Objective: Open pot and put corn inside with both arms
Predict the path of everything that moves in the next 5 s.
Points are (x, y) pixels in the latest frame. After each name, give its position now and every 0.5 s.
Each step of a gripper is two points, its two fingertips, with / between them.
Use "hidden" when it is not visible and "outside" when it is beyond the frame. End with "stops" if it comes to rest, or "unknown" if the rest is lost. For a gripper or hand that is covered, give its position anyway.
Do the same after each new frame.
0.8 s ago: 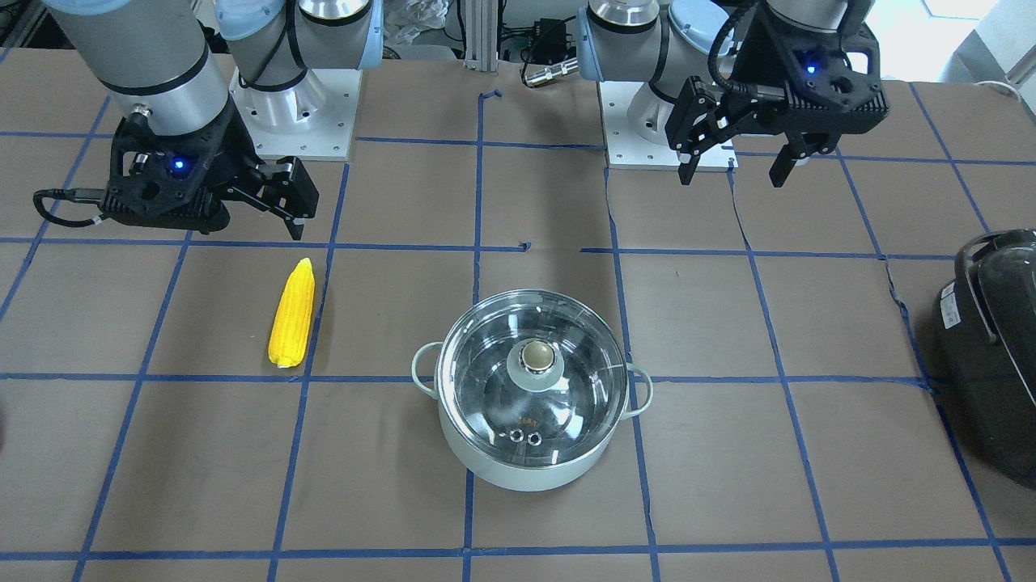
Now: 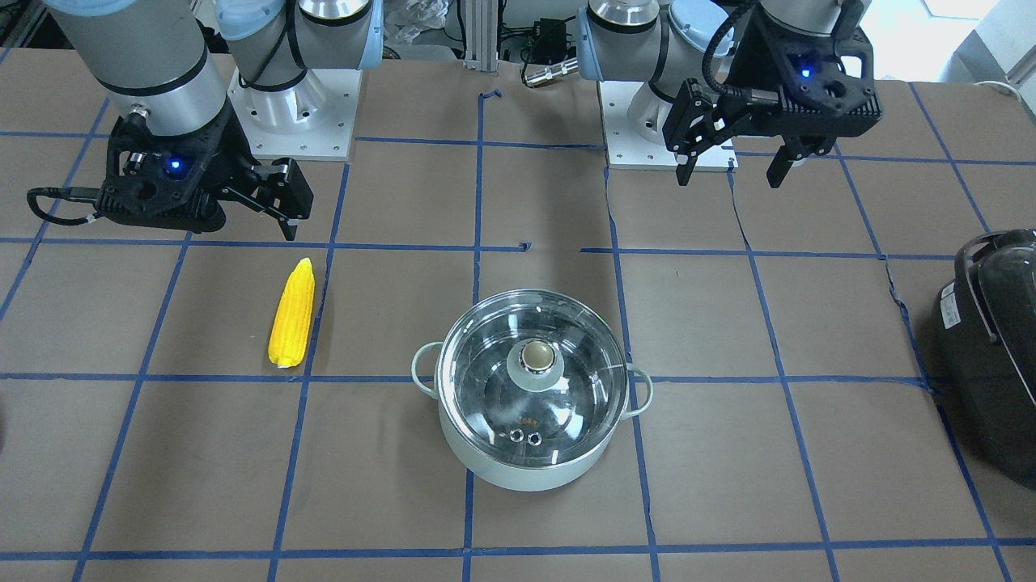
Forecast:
robot's left gripper: (767, 183)/(684, 181) (772, 191)/(686, 187) (773, 197)/(686, 190) (772, 197)/(686, 190) (765, 186)/(681, 180) (764, 190)/(681, 183) (761, 211)/(679, 204) (719, 284)/(641, 280) (618, 351)/(548, 350) (571, 353)/(498, 351) (557, 353)/(502, 352)
robot's right gripper: (290, 234)/(206, 226) (289, 235)/(205, 227) (289, 236)/(205, 229) (289, 236)/(205, 229) (287, 235)/(203, 228) (283, 228)/(197, 220) (285, 232)/(201, 223) (289, 268)/(209, 260) (302, 314)/(235, 305) (324, 306)/(266, 298) (331, 309)/(275, 301)

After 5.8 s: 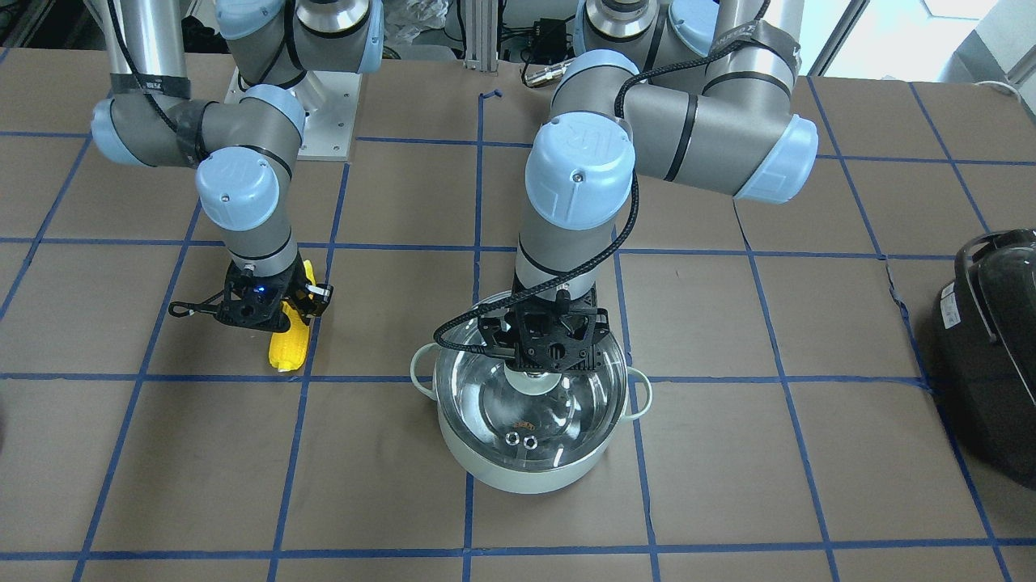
yellow corn cob: (293, 317) (287, 342) (282, 367) (362, 381) (474, 392) (510, 396) (523, 398) stops
glass pot lid: (533, 380) (625, 380) (717, 380) (769, 378) (805, 376) (811, 377) (806, 380) stops
robot's left gripper: (551, 361)/(513, 359) (586, 353)/(546, 353) (729, 358)/(690, 361) (838, 355)/(803, 354) (839, 364)/(808, 360) (833, 366)/(803, 364) (831, 367)/(801, 366) (837, 365)/(800, 365) (869, 356)/(807, 355) (856, 327)/(781, 331) (783, 296)/(699, 296)
robot's right gripper: (306, 319)/(282, 315) (283, 342)/(264, 339) (281, 363)/(258, 359) (383, 388)/(358, 383) (494, 388)/(470, 383) (531, 381)/(509, 378) (545, 382)/(500, 379) (518, 373)/(441, 365) (350, 329)/(263, 314) (275, 253)/(187, 244) (276, 225)/(192, 218)

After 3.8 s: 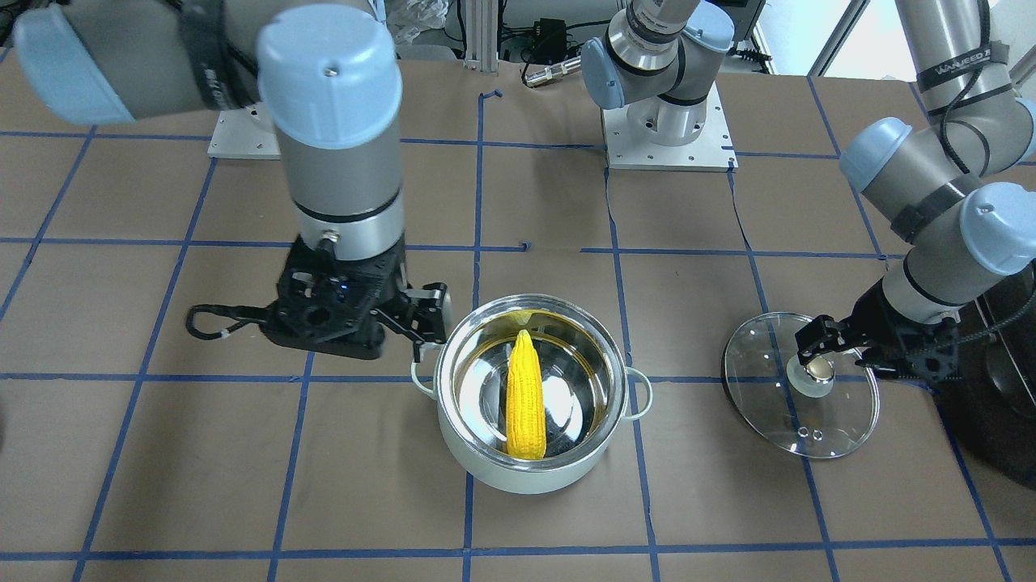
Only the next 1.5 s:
robot's left gripper: (859, 361)/(800, 361) (877, 337)/(807, 339) (805, 307)/(722, 309) (777, 285)/(693, 285)
robot's right gripper: (417, 353)/(333, 340) (285, 275)/(196, 263) (275, 231)/(189, 223) (273, 220)/(189, 214)

